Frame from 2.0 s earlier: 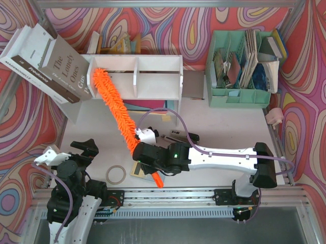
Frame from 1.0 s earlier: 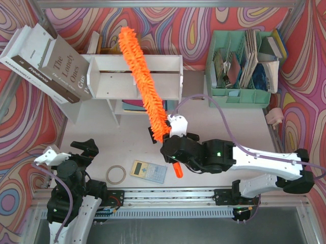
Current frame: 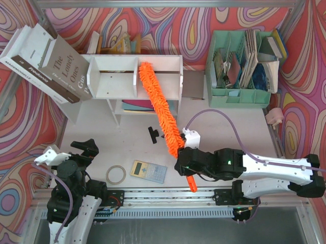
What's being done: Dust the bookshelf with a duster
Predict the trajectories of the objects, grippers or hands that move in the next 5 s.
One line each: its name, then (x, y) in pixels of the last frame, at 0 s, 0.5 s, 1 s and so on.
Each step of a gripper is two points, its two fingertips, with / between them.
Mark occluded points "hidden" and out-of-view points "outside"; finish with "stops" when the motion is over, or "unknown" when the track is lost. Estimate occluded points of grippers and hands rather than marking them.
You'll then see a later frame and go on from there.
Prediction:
orange fluffy duster: (166, 120) (158, 122) (166, 116) (170, 118) (160, 121) (158, 122) (157, 122) (170, 119) (181, 115) (182, 117) (180, 117)
robot's right gripper: (175, 168)/(180, 166) (166, 171)/(171, 169) (169, 166)/(174, 164) (176, 163)/(181, 163) (166, 167)/(171, 166) (170, 167)/(175, 167) (164, 169)/(169, 168) (167, 167)/(172, 166) (180, 161)/(185, 161) (180, 161)/(185, 161) (177, 165)/(181, 165)

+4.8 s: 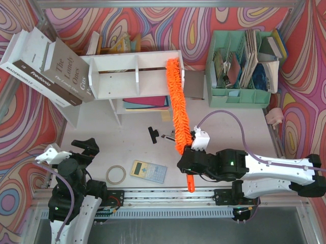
orange fluffy duster: (180, 119) (178, 114) (166, 115) (166, 118) (174, 118) (166, 112) (156, 110) (150, 117) (145, 127) (144, 132) (149, 143)
robot's right gripper: (178, 165)/(183, 165) (176, 161)/(181, 160) (167, 164)/(172, 163) (166, 167)/(171, 166) (177, 164)/(182, 164) (164, 165)/(169, 164) (164, 160)/(169, 158) (165, 167)/(170, 164) (165, 174)/(169, 171) (167, 176)/(171, 173) (177, 186)/(180, 182)

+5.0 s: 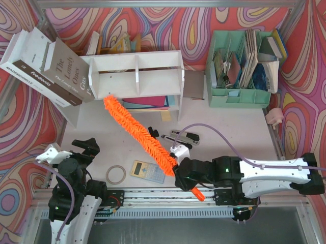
orange fluffy duster: (149, 143) (155, 141) (161, 139) (170, 136) (156, 136) (169, 135) (169, 135) (175, 134) (183, 133) stops
robot's right gripper: (176, 185)/(179, 181) (180, 181)/(184, 178) (180, 180)/(184, 177) (183, 177)/(188, 175) (172, 177)/(177, 175) (178, 175)/(183, 173) (178, 174)/(183, 173) (183, 172)/(188, 172) (185, 173)/(190, 172) (183, 172)/(188, 171) (186, 173)/(191, 173)

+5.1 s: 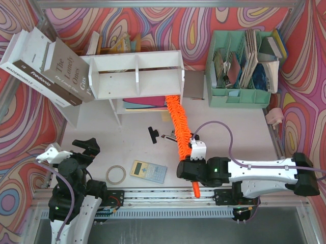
orange fluffy duster: (183, 134) (172, 131) (161, 131) (151, 133) (144, 132) (143, 135) (145, 138) (146, 139) (145, 140) (148, 136) (151, 133)
robot's right gripper: (186, 174)/(191, 173) (179, 169)/(184, 168) (171, 173)/(176, 172) (165, 172)/(169, 170) (160, 173)/(164, 171) (164, 177)/(169, 175) (161, 179)/(165, 176) (164, 180)/(168, 177) (165, 180)/(169, 178) (163, 174)/(167, 172) (170, 172)/(174, 170)

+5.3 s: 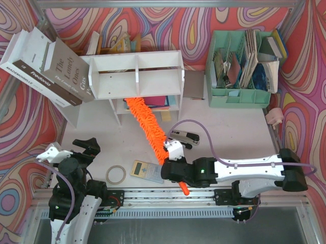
orange fluffy duster: (155, 133) (148, 134) (154, 132) (170, 130) (173, 130) (170, 129) (184, 129) (182, 131) (169, 127) (153, 130) (146, 132)
robot's right gripper: (169, 173)/(174, 171) (168, 172)/(173, 170) (168, 172)/(172, 170) (180, 169)/(184, 168) (178, 169)/(183, 168) (177, 169)/(182, 167) (188, 168)/(193, 167) (187, 171)/(192, 171) (178, 165)/(183, 164) (166, 172)/(170, 170) (160, 169)/(165, 167)

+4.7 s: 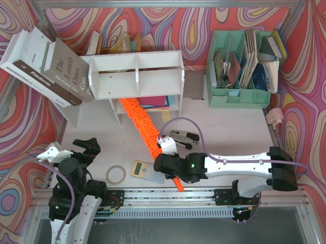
orange fluffy duster: (148, 131) (145, 133) (144, 137) (144, 147) (139, 155) (130, 143) (120, 135) (105, 133) (113, 128) (125, 129) (126, 131)
robot's left gripper: (82, 150)/(94, 138) (82, 150)/(94, 138) (82, 150)/(94, 138) (82, 150)/(95, 138) (78, 147)/(91, 134) (62, 149)/(77, 135) (60, 152)/(74, 138) (56, 157)/(70, 142) stops
robot's right gripper: (164, 171)/(168, 169) (163, 173)/(167, 170) (163, 175)/(168, 172) (171, 184)/(175, 181) (169, 194)/(172, 190) (157, 181)/(161, 177) (152, 171)/(156, 168) (134, 168)/(138, 164) (137, 163)/(141, 160) (148, 164)/(152, 161) (148, 168)/(152, 165)

